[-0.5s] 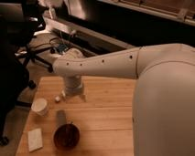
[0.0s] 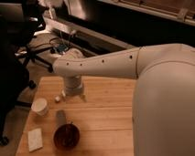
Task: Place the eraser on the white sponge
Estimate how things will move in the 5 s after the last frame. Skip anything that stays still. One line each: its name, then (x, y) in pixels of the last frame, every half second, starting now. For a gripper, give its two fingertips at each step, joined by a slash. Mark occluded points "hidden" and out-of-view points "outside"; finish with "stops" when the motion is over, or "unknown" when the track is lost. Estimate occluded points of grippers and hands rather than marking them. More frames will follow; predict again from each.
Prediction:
robot's right gripper: (68, 102)/(87, 100) (68, 102)/(87, 100) (68, 102)/(87, 100) (68, 102)/(87, 100) (63, 101)/(82, 98) (56, 104)/(74, 99) (54, 111)/(71, 106) (55, 115)/(71, 110) (53, 120)/(69, 114) (56, 122)/(66, 117) (61, 119)/(66, 117)

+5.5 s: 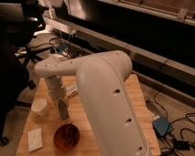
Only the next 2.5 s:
grey eraser: (63, 110) (54, 116) (45, 121) (37, 127) (38, 133) (36, 136)
robot's right gripper: (61, 109)/(67, 107) (48, 111)/(55, 108) (38, 120)/(43, 115) (32, 128)/(37, 123) (26, 139)/(41, 124) (24, 148)/(41, 126)

